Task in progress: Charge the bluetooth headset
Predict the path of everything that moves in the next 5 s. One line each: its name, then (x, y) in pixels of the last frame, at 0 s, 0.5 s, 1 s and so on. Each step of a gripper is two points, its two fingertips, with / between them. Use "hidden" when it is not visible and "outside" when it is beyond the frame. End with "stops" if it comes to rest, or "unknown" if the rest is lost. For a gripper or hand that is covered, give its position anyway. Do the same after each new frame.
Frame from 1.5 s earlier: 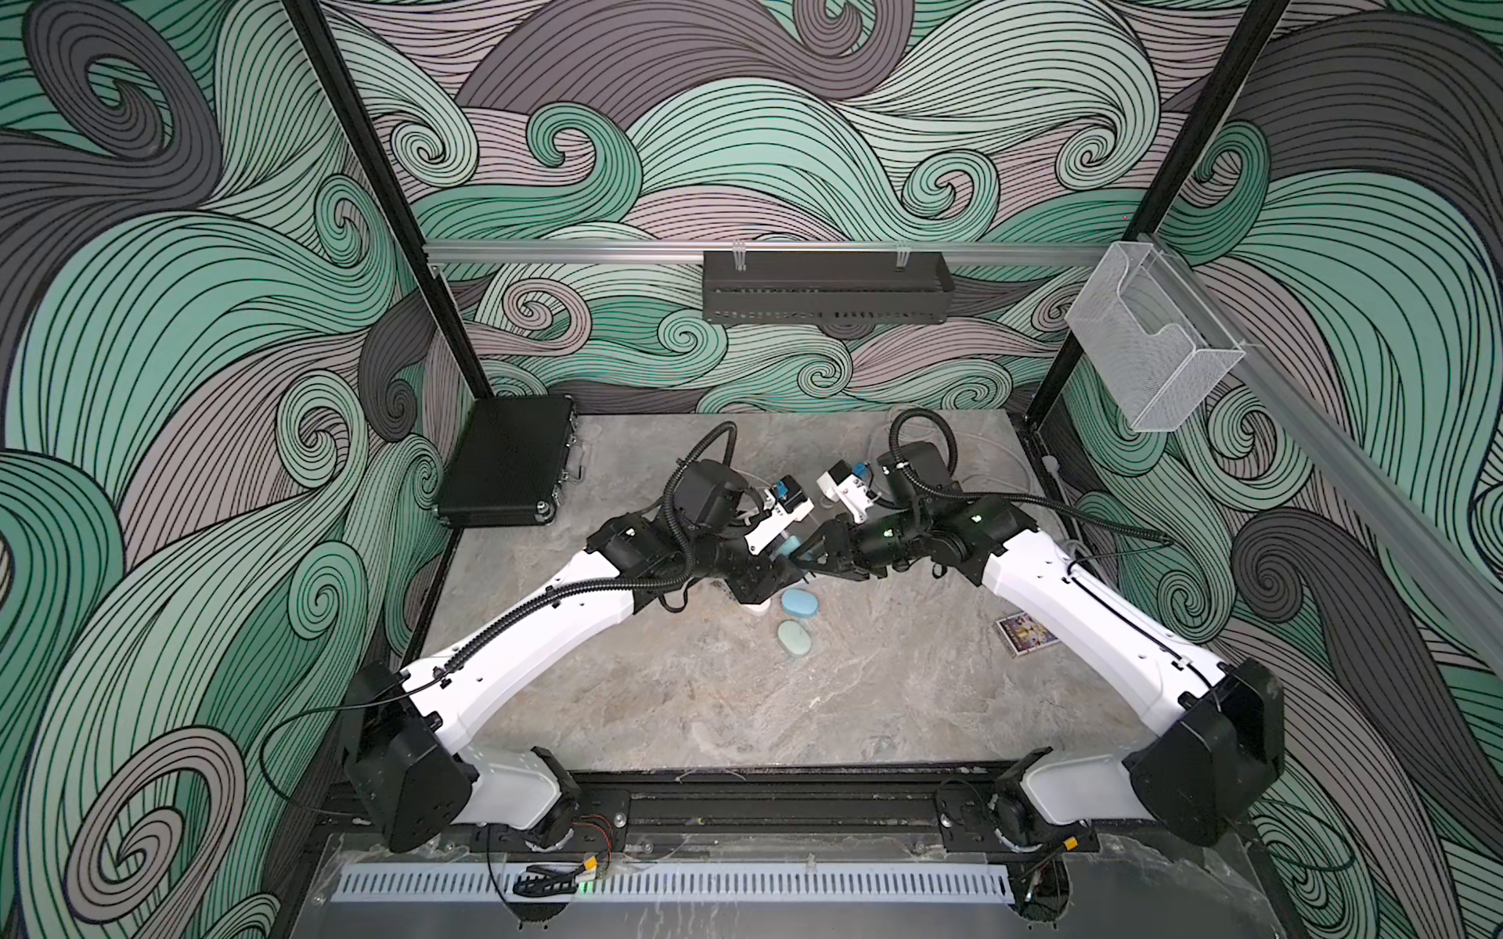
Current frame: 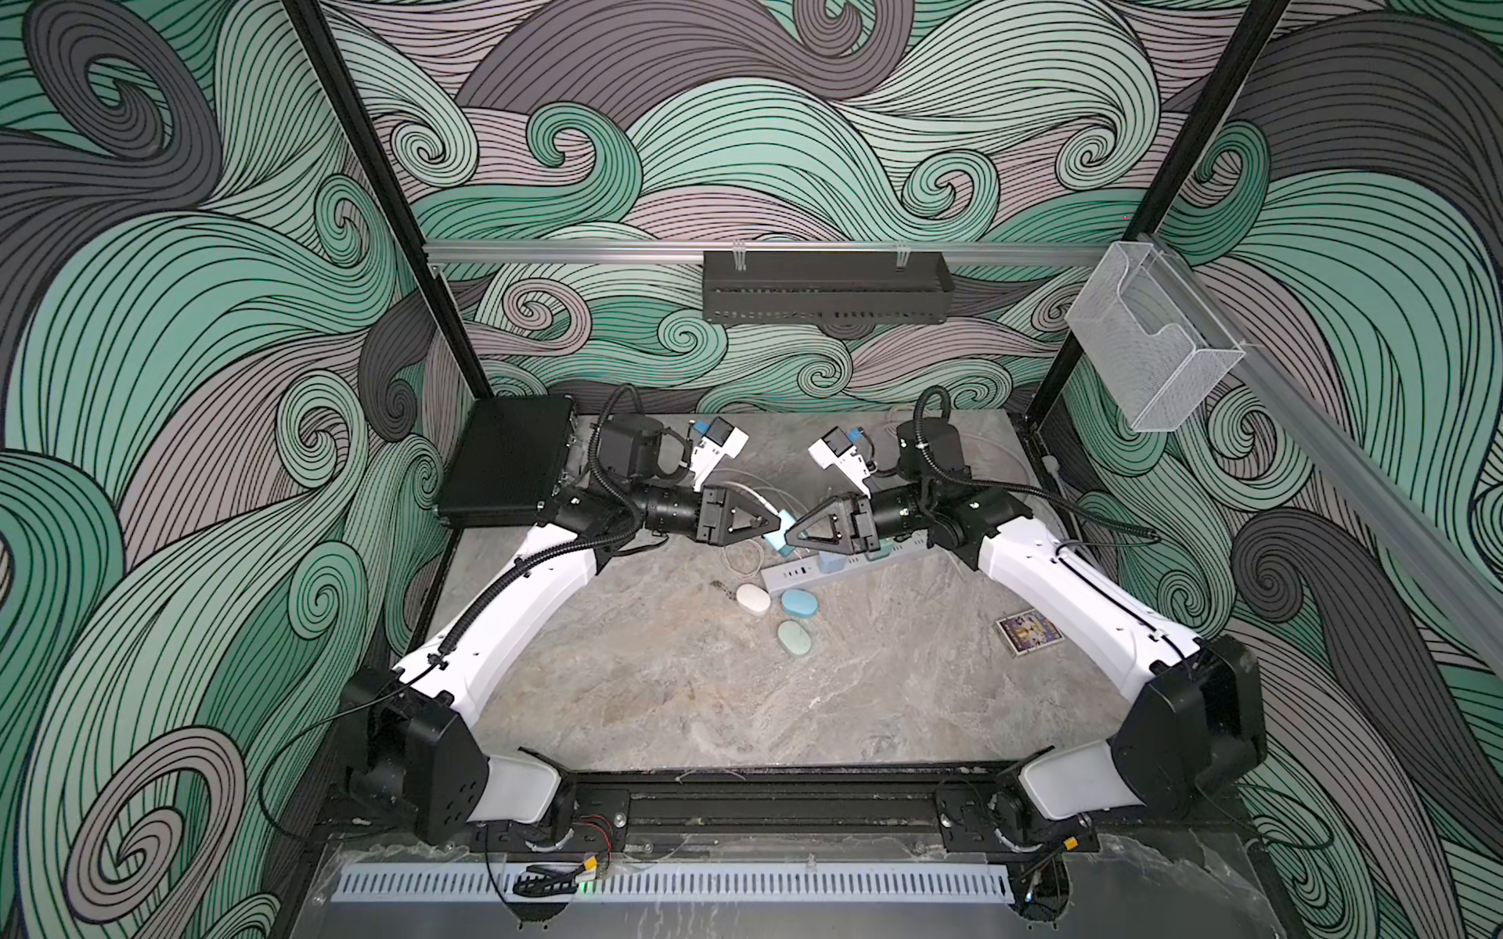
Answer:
teal USB charger: (780, 538) (784, 508) (789, 478) (812, 456) (862, 444) (890, 443) (898, 470) (904, 512) (899, 533) stops
white charging cable: (742, 516) (744, 509) (746, 502) (754, 495) (772, 488) (793, 481) (797, 480) (770, 486) stops
robot's left gripper: (772, 524)/(778, 525) (774, 523)/(779, 524) (772, 511)/(777, 513) (788, 427)/(797, 433) (861, 430)/(872, 439) (880, 404)/(891, 414) (893, 474)/(902, 483) (903, 501)/(912, 511) (906, 513)/(914, 524) stops
robot's right gripper: (785, 539)/(785, 536) (785, 537)/(784, 535) (808, 525)/(809, 522) (906, 535)/(926, 543) (946, 563)/(973, 576) (954, 579)/(978, 593) (950, 599)/(972, 613) stops

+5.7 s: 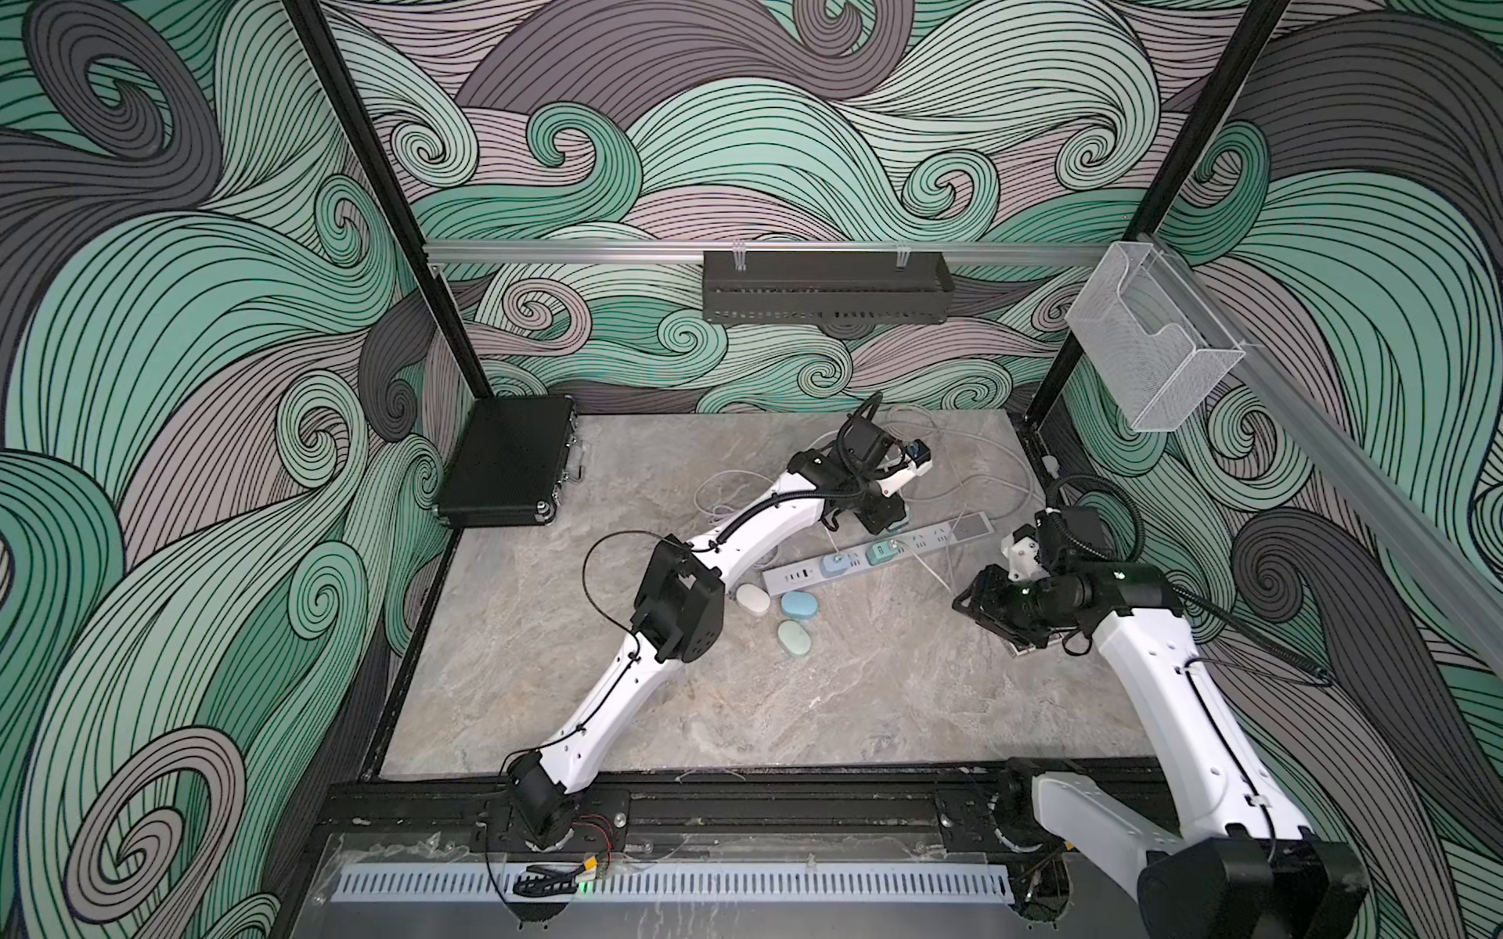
teal USB charger: (892, 519) (876, 493) (855, 514) (865, 541) (867, 547) (866, 549) (864, 551) hidden hidden hidden hidden
robot's left gripper: (895, 506)/(904, 515) (878, 474)/(888, 485) (852, 501)/(861, 513) (861, 534)/(869, 546) (864, 529)/(872, 541) (868, 540)/(875, 552) (865, 531)/(872, 543) (864, 538)/(870, 551) (854, 547)/(860, 560) stops

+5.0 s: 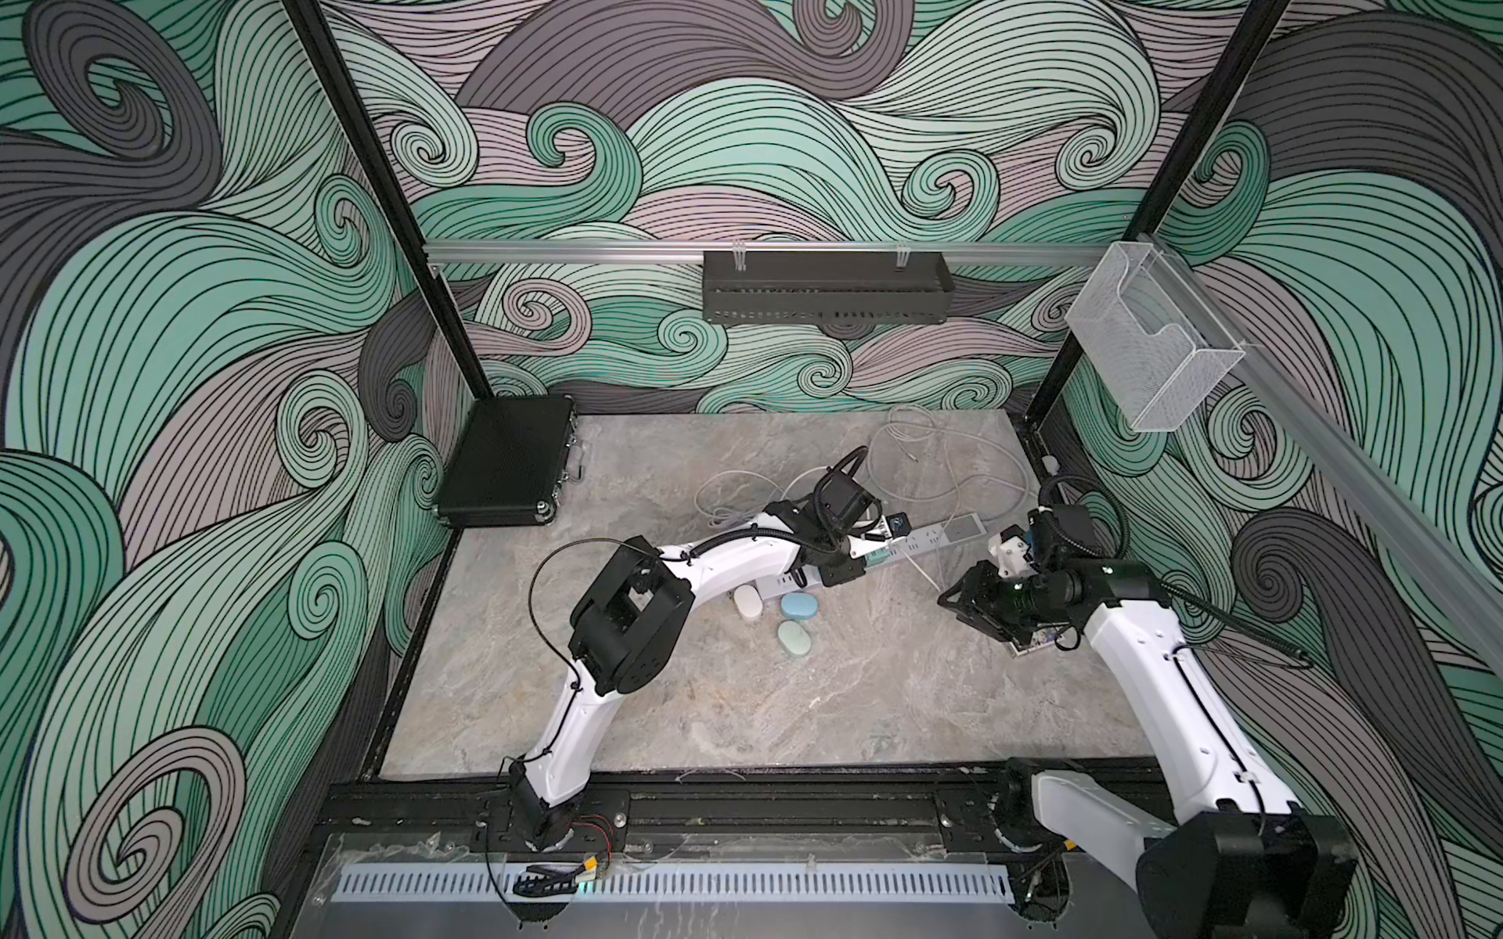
robot's left gripper: (850, 547)/(854, 561) (850, 547)/(854, 560) (846, 546)/(851, 559) (841, 554)/(846, 568) (840, 559)/(845, 572) (845, 562)/(850, 575) (842, 558)/(848, 570) (845, 559)/(850, 570) (845, 562)/(851, 574) (842, 558)/(849, 571) (819, 559)/(838, 586)
robot's right gripper: (939, 601)/(957, 615) (938, 600)/(956, 614) (935, 591)/(952, 606) (931, 579)/(947, 594) (929, 574)/(945, 588) (930, 572)/(947, 587) (930, 571)/(946, 586) (933, 564)/(948, 579) (937, 561)/(952, 575) stops

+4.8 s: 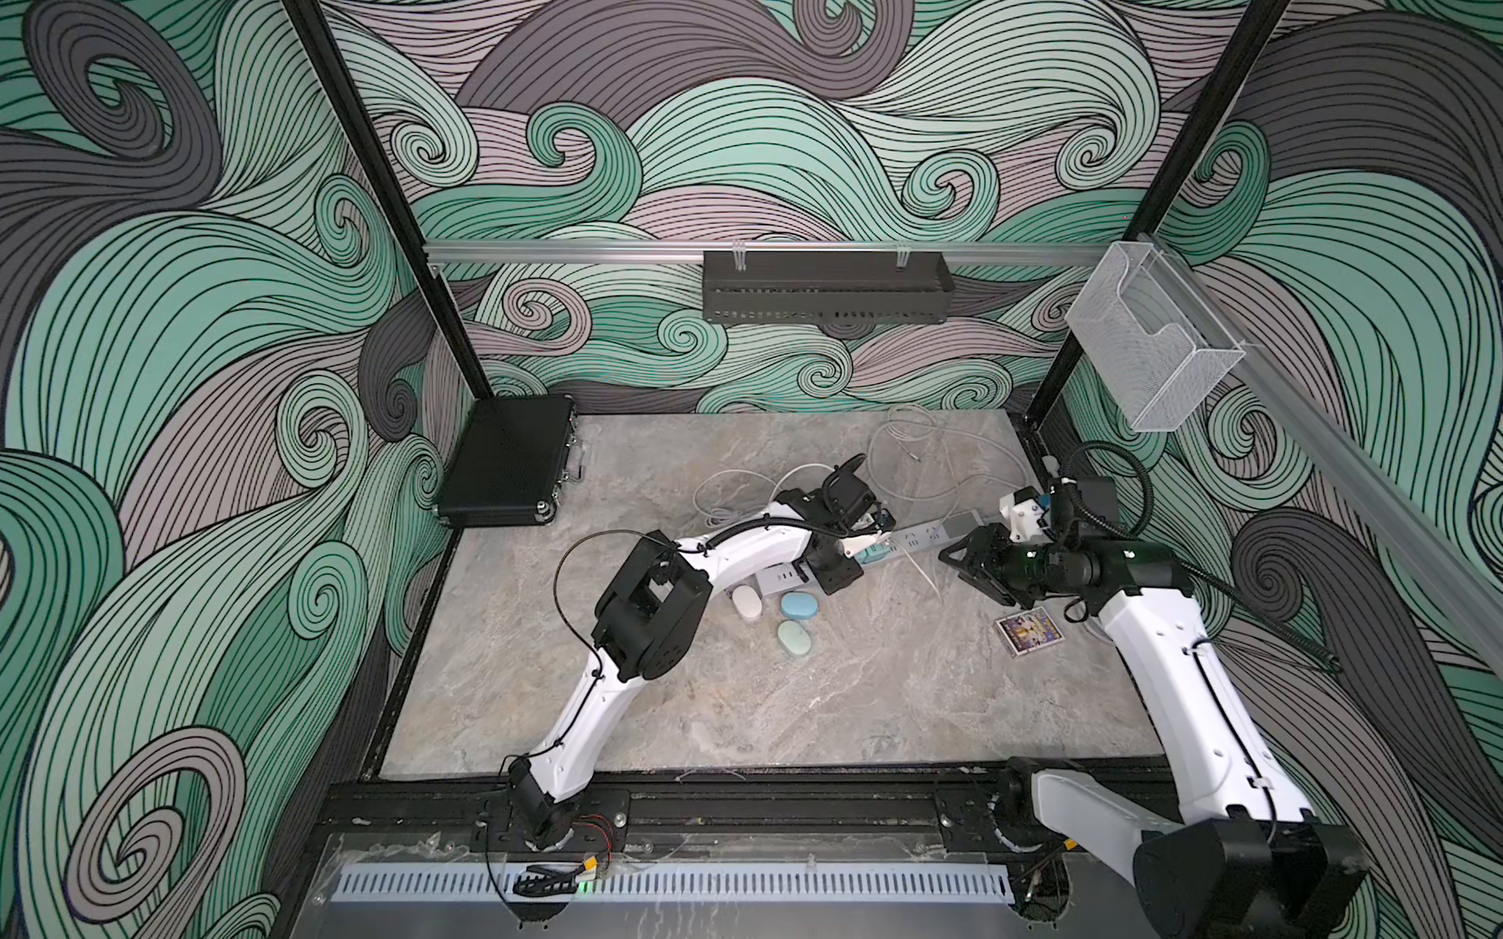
robot's left gripper: (827, 558)/(843, 584) (811, 533)/(835, 560) (775, 509)/(800, 527) (690, 529)/(721, 532) (676, 565)/(705, 559) (700, 561)/(715, 556) (722, 569)/(738, 565) (730, 556)/(745, 553) (747, 553)/(749, 552) (749, 488)/(751, 488) (741, 519)/(743, 519)
robot's right gripper: (941, 555)/(960, 573) (943, 554)/(965, 573) (934, 561)/(955, 573) (913, 560)/(932, 562) (886, 592)/(906, 593) (879, 584)/(899, 586) (874, 580)/(895, 582) (875, 582)/(896, 585) (873, 588)/(888, 591) (874, 587)/(889, 586) (856, 588)/(867, 581)

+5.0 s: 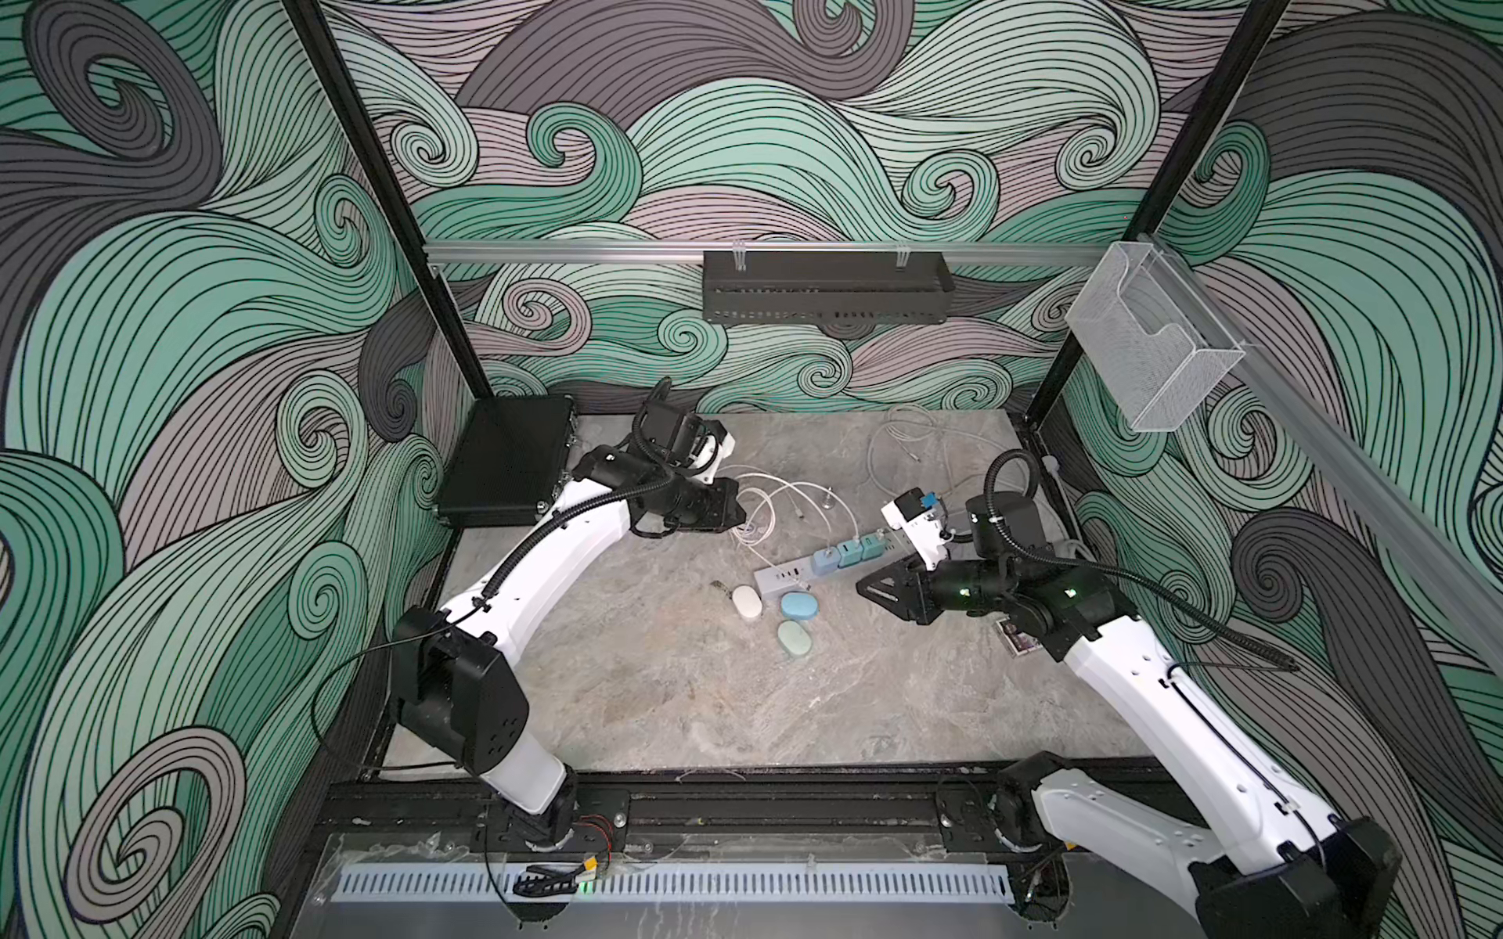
robot's left gripper: (741, 519)/(743, 519) (748, 533)/(750, 534) (756, 533)/(759, 534) (758, 534)/(760, 535) (758, 534)/(760, 535) (701, 506)/(729, 504) (715, 519)/(727, 516) (728, 518)/(735, 514) stops
robot's right gripper: (856, 588)/(867, 581) (822, 609)/(832, 600) (806, 617)/(815, 607) (800, 617)/(808, 607) (801, 614)/(802, 612) (789, 564)/(791, 564) (759, 523)/(761, 523) (748, 494)/(749, 495) (742, 488)/(743, 489) (738, 492)/(739, 493) (737, 505)/(747, 513)

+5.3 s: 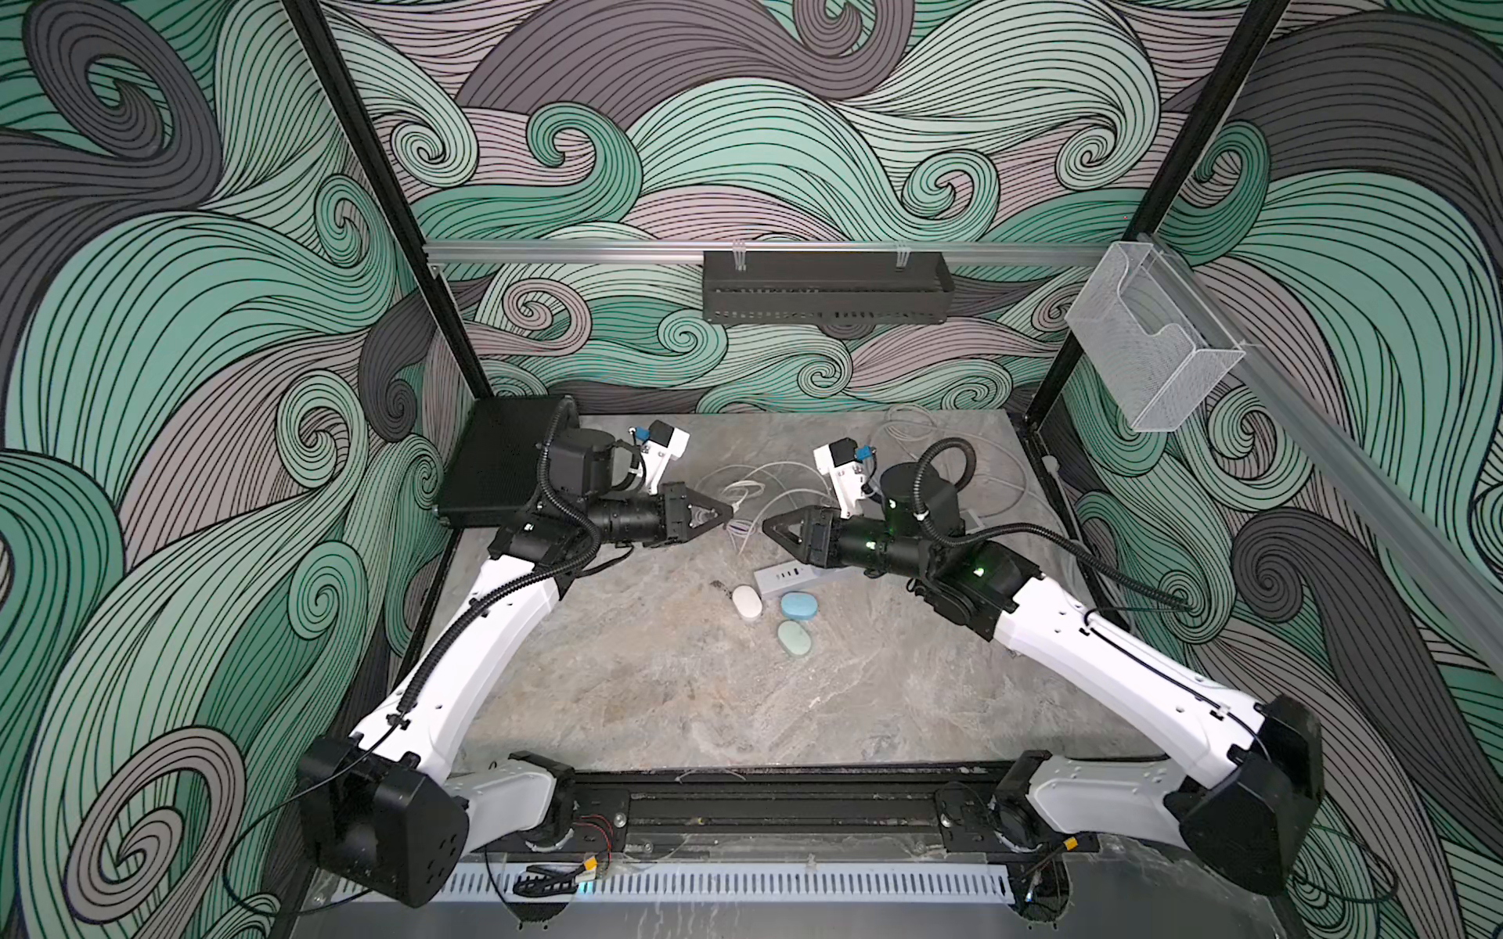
robot's left gripper: (729, 514)/(730, 513) (729, 521)/(730, 522) (731, 526)/(732, 526) (732, 528)/(734, 528) (733, 529)/(735, 530) (729, 525)/(735, 525) (687, 523)/(702, 520) (686, 589)/(711, 582) (713, 583)/(734, 582) (745, 617)/(771, 598) (765, 640)/(792, 616)
robot's right gripper: (762, 526)/(776, 527) (769, 549)/(779, 529) (755, 539)/(758, 515) (746, 536)/(746, 516) (737, 531)/(736, 517) (737, 530)/(736, 522) (771, 550)/(773, 543) (810, 553)/(813, 549) (817, 555)/(821, 551) stops

